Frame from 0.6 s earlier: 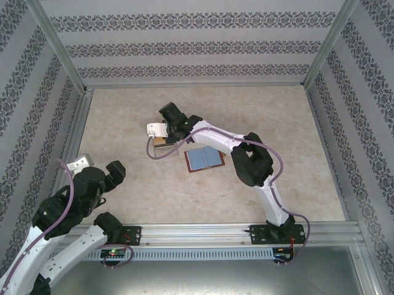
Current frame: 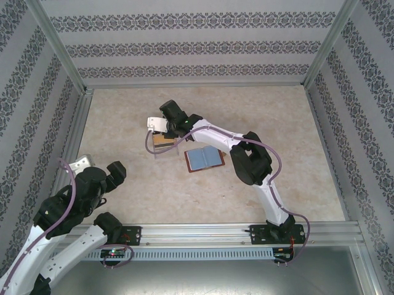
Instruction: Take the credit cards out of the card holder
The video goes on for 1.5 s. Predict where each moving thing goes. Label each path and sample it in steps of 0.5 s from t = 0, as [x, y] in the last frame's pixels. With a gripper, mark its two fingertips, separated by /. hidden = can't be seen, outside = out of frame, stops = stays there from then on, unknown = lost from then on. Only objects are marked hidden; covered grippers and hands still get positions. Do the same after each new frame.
left gripper: [112, 183]/[104, 184] [124, 172]/[114, 175] [139, 159]/[127, 160] [131, 154]/[119, 155]
right gripper: [168, 135]/[166, 125] [174, 130]/[183, 122] [237, 135]/[251, 133] [253, 149]/[267, 149]

